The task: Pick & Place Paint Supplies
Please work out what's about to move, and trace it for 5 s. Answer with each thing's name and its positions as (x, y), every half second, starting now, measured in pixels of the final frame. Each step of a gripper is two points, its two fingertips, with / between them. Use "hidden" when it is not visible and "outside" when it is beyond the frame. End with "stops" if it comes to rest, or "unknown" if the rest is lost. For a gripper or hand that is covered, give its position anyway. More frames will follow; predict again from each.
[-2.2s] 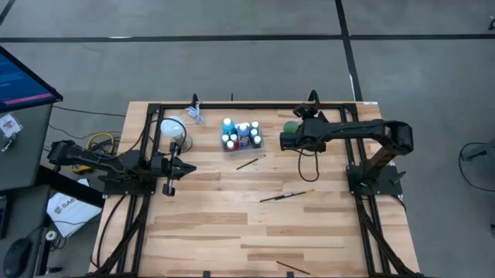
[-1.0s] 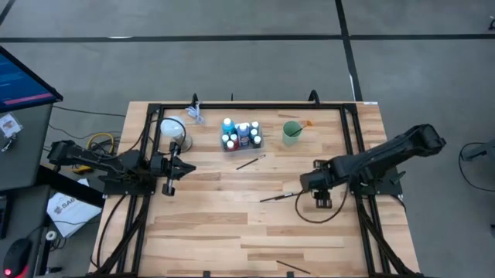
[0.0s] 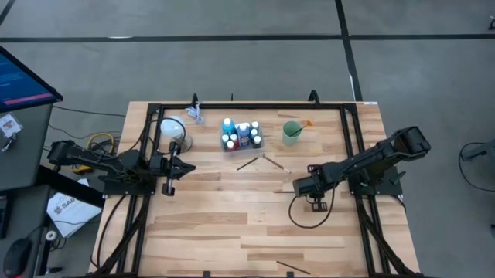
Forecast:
paintbrush with silver ferrule: (277, 164) (285, 150) (287, 146) stops
long black paintbrush: (294, 192) hidden (302, 125) (303, 124) (298, 128) (292, 124) stops
robot's right gripper: (313, 192)/(313, 192) (314, 171)/(314, 171) (324, 118)/(324, 118) (318, 114)/(318, 114) (322, 114)/(320, 111) (320, 133)/(321, 125) (313, 148)/(319, 141) (298, 150)/(304, 142) (299, 151)/(305, 144) (301, 152)/(305, 146) (299, 153)/(302, 148)

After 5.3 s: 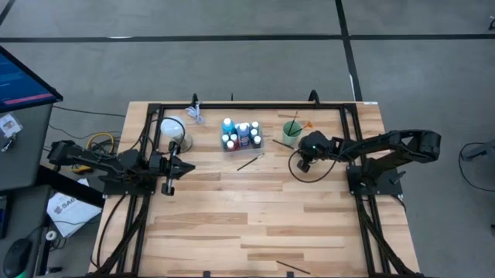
paintbrush with silver ferrule: (287, 146) (288, 151) (288, 162) (289, 132) hidden hidden hidden hidden (291, 125) stops
robot's right gripper: (299, 153)/(300, 151) (299, 160)/(299, 159) (301, 166)/(301, 166) (306, 136)/(306, 136) (322, 127)/(322, 127) (318, 127)/(318, 127) (314, 124)/(314, 124) (311, 128)/(310, 122) (315, 189)/(316, 180) (316, 255)/(318, 243) outside/(319, 268)

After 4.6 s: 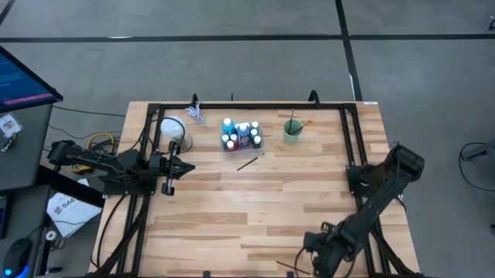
robot's right gripper: (316, 262)/(318, 250) outside/(319, 268) (315, 276)/(317, 266) (315, 266)/(316, 259) (306, 271)/(306, 271) outside (304, 276)/(304, 276) (298, 267)/(298, 267) (289, 250)/(289, 250) (286, 258)/(286, 258) outside

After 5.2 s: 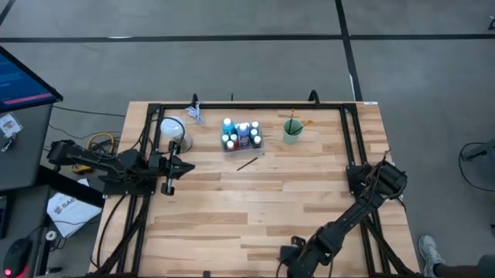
robot's right gripper: (288, 275)/(288, 275) (289, 272)/(289, 272) (296, 264)/(296, 264) (286, 248)/(286, 244) (284, 255)/(283, 245) (286, 243)/(286, 241) (284, 240)/(284, 240) (280, 223)/(280, 223) (283, 200)/(283, 200) (301, 148)/(301, 148) (299, 117)/(299, 117)

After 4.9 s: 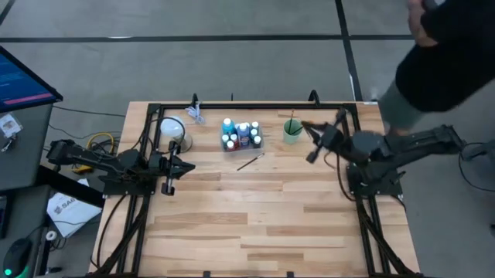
thin dark paintbrush: hidden (289, 120) (289, 122) (294, 126) (299, 130) stops
short black paintbrush: (251, 162) (251, 162) (251, 162) (251, 162) (251, 162) (251, 162) (251, 162) (251, 163) (283, 188) (297, 195) (300, 197)
robot's right gripper: (303, 123)/(303, 123) (289, 106)/(289, 106) (284, 110)/(284, 110) (285, 112)/(288, 108) (269, 166)/(270, 159) (252, 163)/(252, 163) (251, 160)/(251, 160) (253, 157)/(253, 157) (261, 170)/(261, 170) (313, 172)/(316, 170) (305, 182)/(316, 180)

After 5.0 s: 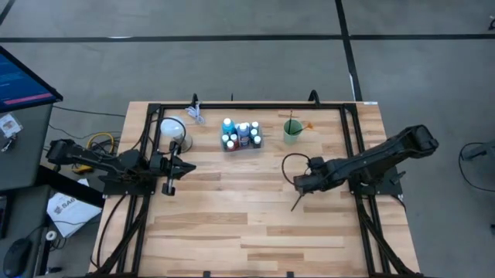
short black paintbrush: (300, 197) (302, 197) (306, 197) (293, 191) (277, 198) (260, 205) (250, 211) (250, 211) hidden hidden hidden
robot's right gripper: (305, 182)/(316, 180) (303, 189)/(311, 188) (306, 184)/(307, 184) (294, 166)/(294, 166) (282, 163)/(282, 163) (250, 184)/(254, 180) (239, 198)/(245, 190) (246, 193)/(247, 193) (248, 190)/(248, 190) (278, 138)/(278, 138) (289, 106)/(289, 106)

